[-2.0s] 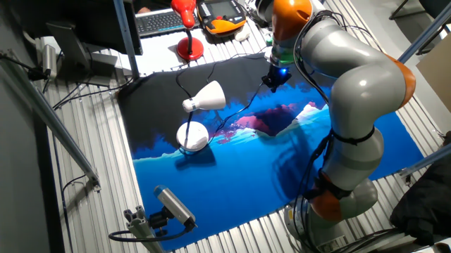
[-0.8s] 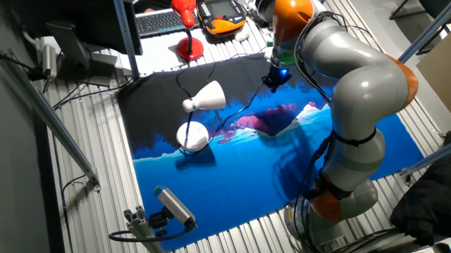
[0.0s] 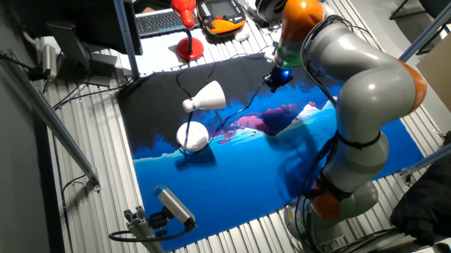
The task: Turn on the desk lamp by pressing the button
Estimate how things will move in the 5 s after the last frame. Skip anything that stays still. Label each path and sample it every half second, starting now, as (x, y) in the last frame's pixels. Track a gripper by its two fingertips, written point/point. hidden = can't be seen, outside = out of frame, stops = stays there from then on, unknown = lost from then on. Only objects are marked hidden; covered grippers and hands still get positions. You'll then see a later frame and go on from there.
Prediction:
gripper: (272, 91)/(272, 91) (272, 91)/(272, 91) (265, 92)/(265, 92) (253, 103)/(253, 103) (242, 112)/(242, 112) (237, 114)/(237, 114) (237, 114)/(237, 114) (235, 115)/(235, 115) (229, 119)/(229, 119) (223, 123)/(223, 123) (218, 124)/(218, 124)

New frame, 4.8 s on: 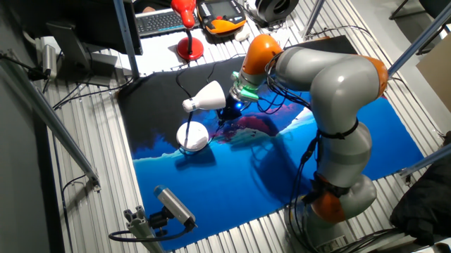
gripper: (220, 124)/(220, 124) (216, 126)/(216, 126) (214, 127)/(214, 127) (211, 127)/(211, 127) (211, 127)/(211, 127) (211, 127)/(211, 127) (211, 127)/(211, 127) (209, 127)/(209, 127) (206, 128)/(206, 128) (204, 127)/(204, 127) (202, 128)/(202, 128)

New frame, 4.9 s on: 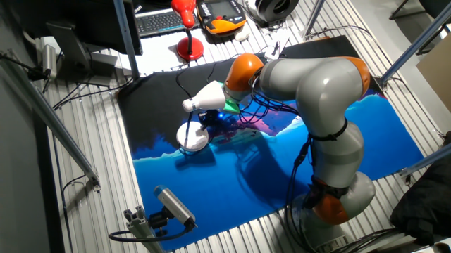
gripper: (202, 128)/(202, 128) (201, 128)/(201, 128) (201, 129)/(201, 129) (200, 129)/(200, 129) (199, 130)/(199, 130) (199, 130)/(199, 130) (201, 128)/(201, 128) (204, 127)/(204, 127) (208, 127)/(208, 127) (215, 123)/(215, 123) (221, 122)/(221, 122)

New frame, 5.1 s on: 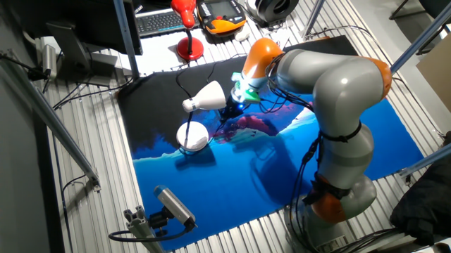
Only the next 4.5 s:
gripper: (222, 122)/(222, 122) (225, 121)/(225, 121) (225, 121)/(225, 121) (225, 121)/(225, 121) (225, 121)/(225, 121) (233, 118)/(233, 118) (239, 116)/(239, 116) (243, 114)/(243, 114) stops

